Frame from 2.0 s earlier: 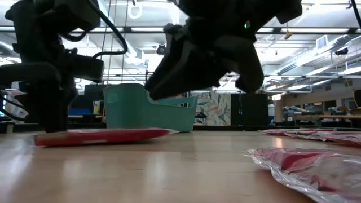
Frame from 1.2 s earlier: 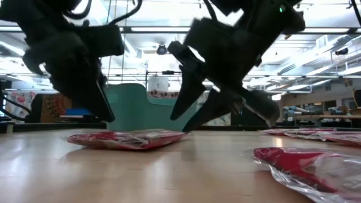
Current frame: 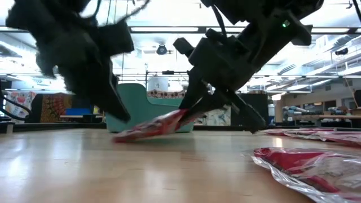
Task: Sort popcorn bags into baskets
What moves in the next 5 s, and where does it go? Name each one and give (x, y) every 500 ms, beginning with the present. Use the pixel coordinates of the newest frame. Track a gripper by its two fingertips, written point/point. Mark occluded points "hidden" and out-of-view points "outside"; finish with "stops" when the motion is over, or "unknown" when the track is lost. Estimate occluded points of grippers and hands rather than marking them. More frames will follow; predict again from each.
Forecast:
red popcorn bag: (155, 126) (173, 84) (169, 77) hidden hidden hidden hidden hidden hidden hidden hidden
red popcorn bag: (294, 132) (294, 132) (294, 132) (294, 132) (294, 132) (294, 132) (294, 132) (278, 133) (238, 138) (236, 138) (227, 138)
robot's left gripper: (131, 121)/(130, 121) (133, 78)/(132, 72) (136, 73)/(135, 66) (136, 72)/(135, 66) (133, 76)/(132, 70) (130, 80)/(129, 74) (130, 80)/(129, 74) (132, 78)/(132, 72) (155, 68)/(157, 61) (176, 88)/(179, 82) (175, 90)/(178, 83)
robot's right gripper: (180, 120)/(178, 117) (193, 72)/(192, 70) (172, 70)/(172, 68) (162, 94)/(161, 91) (182, 80)/(179, 74) (246, 101)/(243, 97) (290, 124)/(292, 121) (280, 136)/(281, 134) (238, 97)/(234, 101) (272, 106)/(259, 99) (267, 141)/(249, 127)

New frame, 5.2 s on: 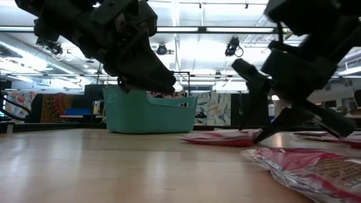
red popcorn bag: (223, 138) (213, 121) (190, 81) (166, 80) (159, 100) (158, 107) stops
red popcorn bag: (317, 171) (317, 171) (317, 171) (317, 171) (317, 171) (317, 171) (317, 171) (304, 166) (272, 153) (240, 140) (227, 135)
robot's left gripper: (174, 90)/(177, 83) (155, 69)/(154, 59) (131, 71)/(129, 62) (135, 69)/(133, 60) (128, 74)/(127, 66) (127, 76)/(126, 68) (123, 80)/(121, 73) (126, 80)/(125, 74) (128, 81)/(127, 74) (132, 76)/(131, 69) (150, 74)/(151, 67)
robot's right gripper: (257, 150)/(242, 138) (236, 119)/(236, 119) (201, 76)/(201, 76) (173, 77)/(173, 77) (163, 104)/(161, 102) (180, 89)/(177, 85) (248, 98)/(238, 98) outside/(343, 89) outside (242, 140)/(242, 139) (228, 94)/(227, 94)

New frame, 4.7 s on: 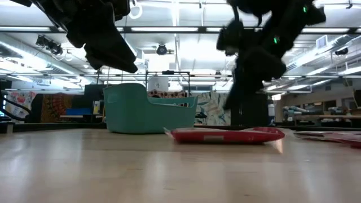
red popcorn bag: (227, 135) (227, 135) (227, 135) (233, 136) (235, 132) (220, 108) (205, 83) (173, 80) (161, 91) (160, 104) (160, 104)
robot's left gripper: (137, 70)/(137, 62) (158, 88)/(161, 83) (178, 104)/(182, 102) (180, 133)/(185, 134) (177, 140)/(182, 142) (173, 110)/(175, 109) (145, 75)/(145, 72) (128, 53)/(127, 45) (124, 35)/(120, 23) (120, 31)/(115, 18) (121, 38)/(118, 26)
robot's right gripper: (226, 113)/(226, 112) (233, 102)/(231, 101) (227, 116)/(217, 112) (229, 134)/(219, 123) (236, 149)/(227, 138) (238, 116)/(237, 114) (206, 83)/(206, 82) (169, 72)/(169, 71) (154, 94)/(153, 93) (172, 95)/(169, 90) (198, 88)/(195, 86)

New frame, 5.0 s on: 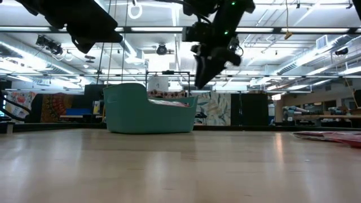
red popcorn bag: (331, 136) (331, 136) (332, 136) (313, 136) (242, 139) (239, 139) (237, 139) (236, 139) (235, 134) (232, 122) (203, 89)
robot's left gripper: (121, 38)/(118, 26) (122, 38)/(119, 27) (123, 38)/(120, 28) (124, 38)/(121, 28) (130, 46)/(129, 37) (149, 64)/(149, 54) (151, 59)/(151, 49) (150, 61)/(150, 52) (149, 63)/(149, 54) (138, 35)/(133, 19) (131, 37)/(126, 21)
robot's right gripper: (198, 88)/(195, 86) (272, 118)/(266, 117) (337, 132)/(327, 129) (324, 139)/(315, 137) (238, 94)/(231, 92) (265, 113)/(249, 108) (264, 130)/(242, 118) (267, 143)/(247, 129) (257, 153)/(244, 143) (242, 118)/(242, 118) (204, 63)/(204, 63)

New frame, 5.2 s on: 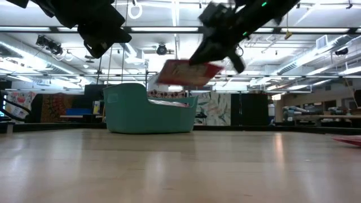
red popcorn bag: (189, 73) (162, 89) (162, 99) stops
red popcorn bag: (356, 141) (356, 141) (356, 141) (356, 141) (356, 141) (358, 142) (251, 140) (204, 136) (204, 136) (204, 136) (203, 131)
robot's left gripper: (130, 39)/(125, 24) (128, 44)/(123, 30) (125, 49)/(120, 36) (128, 49)/(124, 37) (129, 49)/(126, 37) (130, 49)/(126, 37) (133, 50)/(132, 39) (137, 52)/(137, 42) stops
robot's right gripper: (190, 63)/(190, 63) (159, 86)/(159, 86) (175, 91)/(173, 87) (213, 86)/(209, 85) (322, 105)/(311, 107) outside (266, 106)/(259, 102) (250, 86)/(241, 82) (239, 115)/(224, 106) (235, 137)/(219, 124) (226, 144)/(220, 138)

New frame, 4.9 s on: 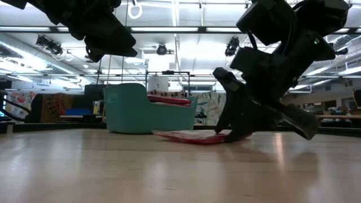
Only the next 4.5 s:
red popcorn bag: (202, 136) (205, 108) (184, 100) (164, 92) (161, 93) stops
robot's left gripper: (136, 54)/(136, 44) (134, 51)/(132, 40) (130, 57)/(129, 46) (129, 58)/(128, 47) (126, 60)/(125, 49) (128, 47)/(128, 41) (123, 55)/(123, 53) (112, 47)/(112, 47) (107, 48)/(107, 48) (100, 49)/(100, 49)
robot's right gripper: (228, 145)/(217, 135) (213, 107)/(212, 106) (183, 60)/(183, 59) (161, 81)/(161, 81) (167, 87)/(165, 82) (191, 56)/(191, 54) (225, 52)/(225, 52) (249, 49)/(249, 51) (269, 47)/(268, 50) (280, 47)/(278, 50)

